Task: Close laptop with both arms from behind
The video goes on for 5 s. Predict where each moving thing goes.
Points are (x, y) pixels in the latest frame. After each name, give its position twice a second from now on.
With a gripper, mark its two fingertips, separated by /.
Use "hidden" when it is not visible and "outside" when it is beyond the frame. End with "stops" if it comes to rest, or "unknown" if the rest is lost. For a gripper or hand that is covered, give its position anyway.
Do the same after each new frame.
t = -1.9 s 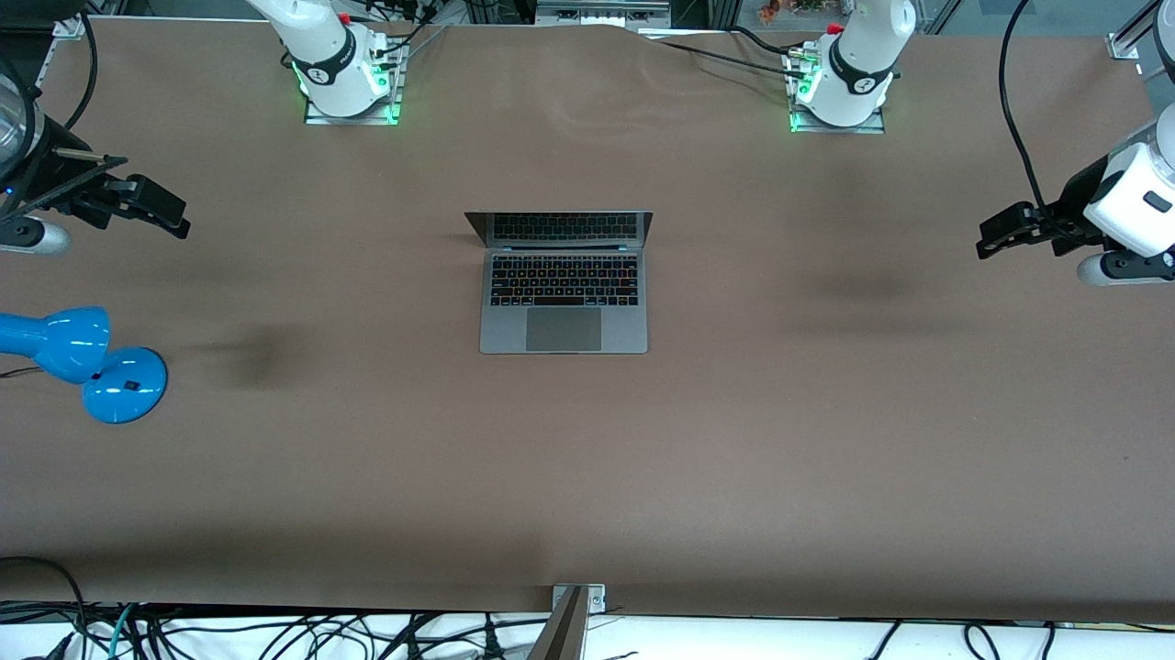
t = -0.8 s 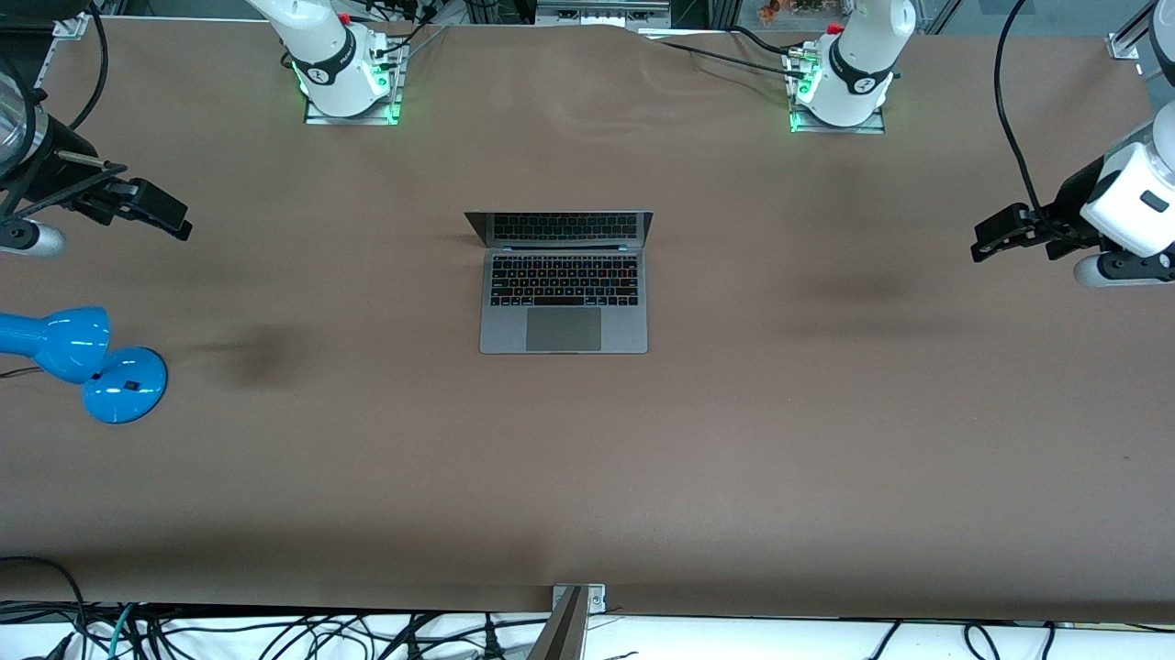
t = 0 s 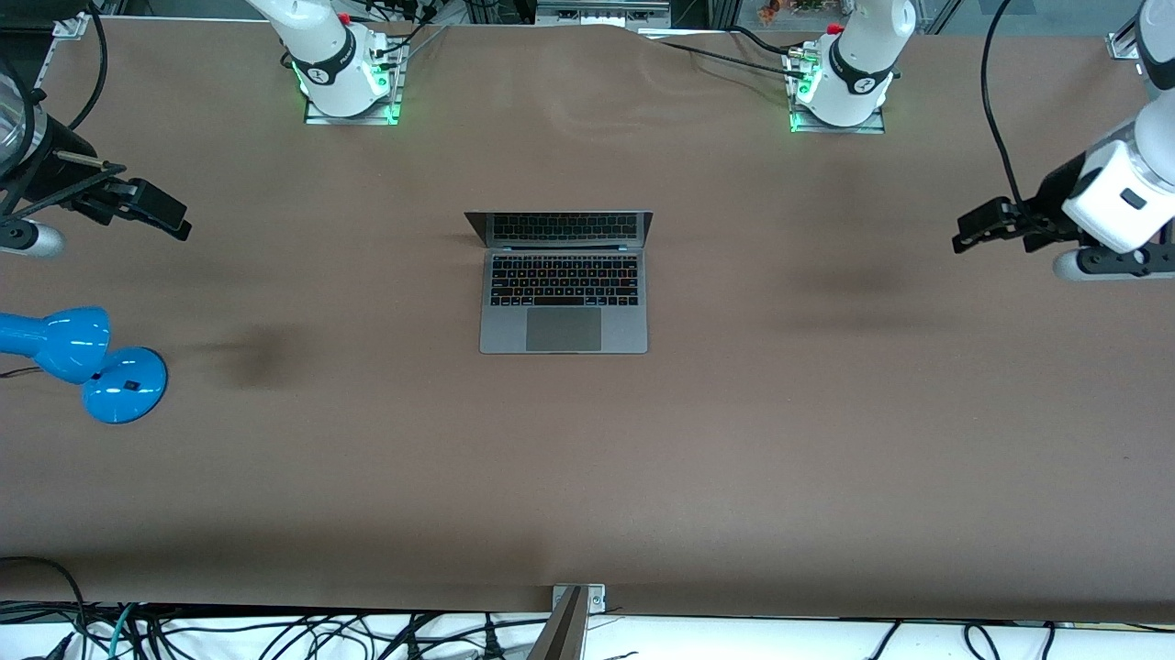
robot's left gripper: (956, 246)/(1022, 245) (935, 224)/(1002, 223) (910, 222)/(976, 221) (820, 206)/(887, 207) (717, 193)/(778, 189) (648, 164)/(706, 158) (638, 158)/(661, 153) (638, 171)/(639, 171) (636, 190)/(636, 190) (632, 209)/(633, 209) (627, 235)/(627, 235)
robot's right gripper: (113, 219)/(183, 233) (113, 219)/(183, 233) (112, 219)/(182, 233) (132, 211)/(203, 217) (227, 206)/(295, 205) (357, 188)/(419, 187) (421, 176)/(474, 170) (464, 173)/(475, 172) (484, 192)/(484, 192) (487, 222)/(487, 222) (484, 254)/(484, 254)

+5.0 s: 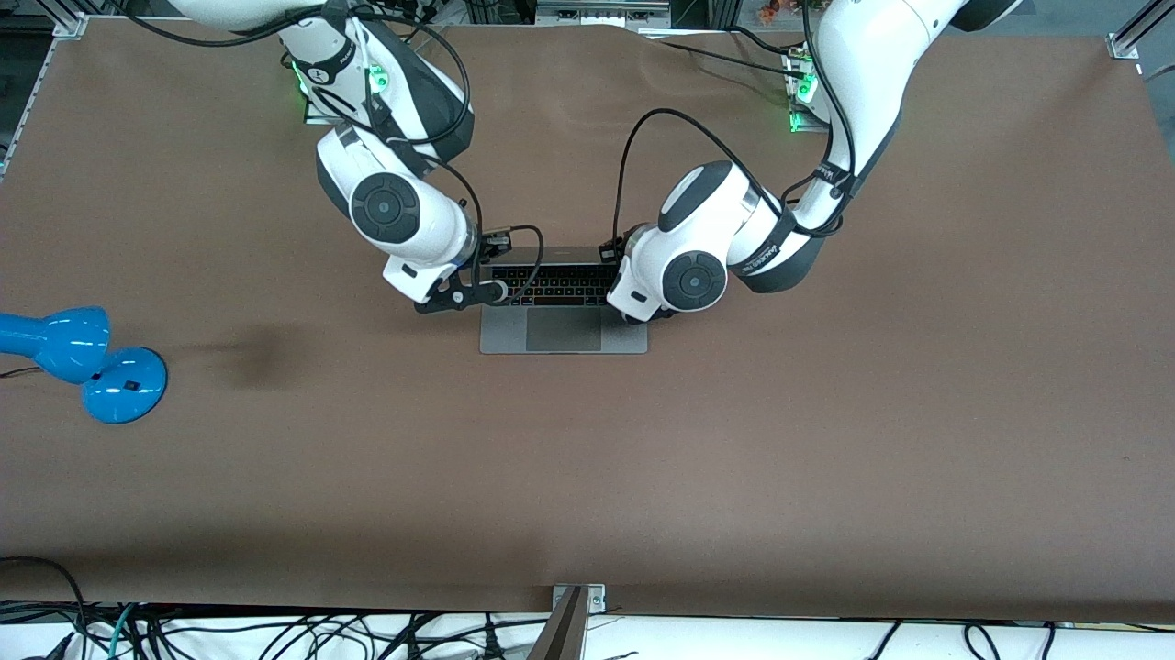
robot's left gripper: (626, 237)/(627, 237) (627, 266)/(628, 266) (629, 289)/(629, 289) (633, 304)/(633, 304) (634, 312)/(634, 312) (630, 319)/(648, 313) (707, 290)/(764, 281) (798, 233)/(866, 226) (839, 192)/(907, 188) (919, 203)/(990, 200) (901, 204)/(971, 203)
robot's right gripper: (483, 257)/(484, 257) (485, 287)/(485, 287) (482, 309)/(482, 309) (493, 329)/(494, 329) (497, 336)/(497, 336) (468, 348)/(487, 345) (381, 341)/(434, 337) (278, 331)/(337, 335) (205, 322)/(266, 320) (119, 299)/(186, 300) (105, 248)/(179, 251)

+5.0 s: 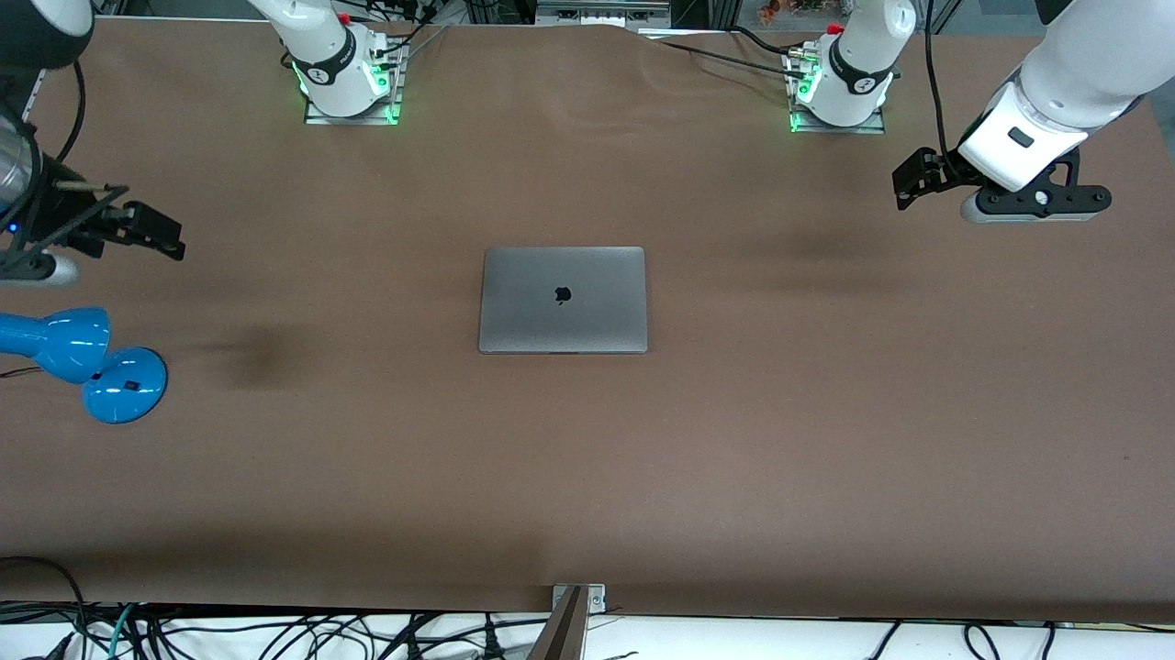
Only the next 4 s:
robot's right gripper: (104, 251)/(178, 254) (104, 212)/(178, 219) (114, 235)/(186, 241) stops

